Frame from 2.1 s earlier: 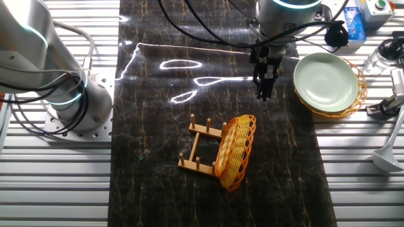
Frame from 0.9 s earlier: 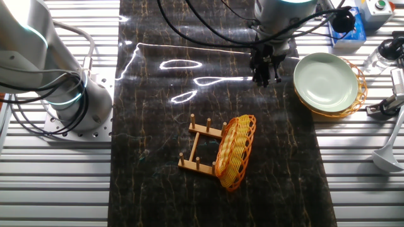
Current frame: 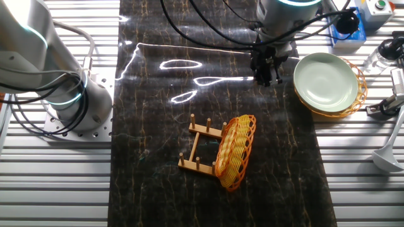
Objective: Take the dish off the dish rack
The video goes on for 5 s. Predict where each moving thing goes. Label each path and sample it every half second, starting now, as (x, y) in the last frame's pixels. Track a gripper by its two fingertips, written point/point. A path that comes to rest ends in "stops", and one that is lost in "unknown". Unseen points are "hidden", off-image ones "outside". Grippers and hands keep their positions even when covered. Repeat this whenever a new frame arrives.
gripper: (258, 83)/(258, 83) (257, 83)/(257, 83) (265, 96)/(265, 96) (271, 108)/(279, 117) (269, 124)/(280, 135) (252, 133)/(262, 144) (242, 134)/(252, 145) (239, 135)/(249, 146) (241, 138)/(245, 142) stops

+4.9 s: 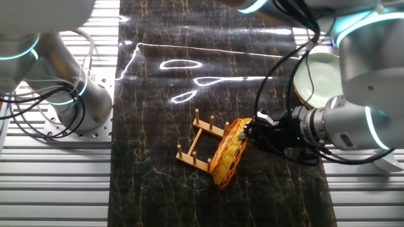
yellow-orange wicker dish: (231, 152) (231, 153) (233, 153) (235, 153) (237, 155) stops
wooden peg dish rack: (210, 146) (210, 147) (211, 147) (213, 148) (217, 150) stops

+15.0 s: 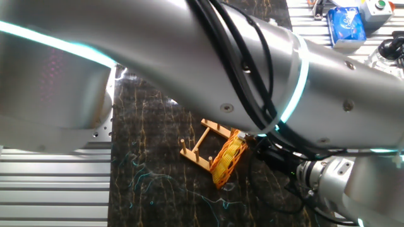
yellow-orange wicker dish: (234, 153) (232, 152) (237, 144) (237, 142) (239, 139) (239, 137) (239, 137) (239, 135) (238, 135) (239, 133) (242, 129)
wooden peg dish rack: (215, 146) (214, 146) (219, 143) (219, 141) (220, 138) stops
gripper: (240, 138)/(241, 139) (239, 136)/(240, 138) (244, 127)/(245, 129) (243, 124)/(244, 125) (245, 122)/(246, 123) (246, 121)/(247, 122) (247, 120)/(248, 122) (246, 118)/(246, 119) (247, 116)/(247, 117) (250, 114)/(251, 115) (253, 108)/(253, 110)

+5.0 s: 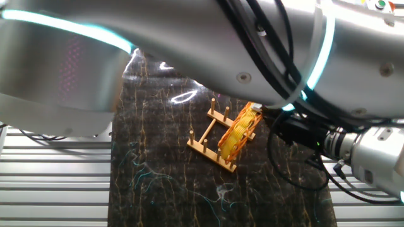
yellow-orange wicker dish: (242, 129) (242, 120) (243, 107) (249, 94) (253, 75) (254, 70) (258, 69) (264, 71) (276, 73) (292, 72) (302, 75)
gripper: (253, 108)/(253, 110) (255, 99)/(256, 100) (253, 84)/(253, 86) (257, 66)/(258, 68) (258, 48)/(259, 50) (258, 43)/(258, 45) (261, 43)/(261, 45) (266, 45)/(267, 47) (280, 48)/(281, 50) (294, 47)/(295, 48) (298, 51)/(299, 53)

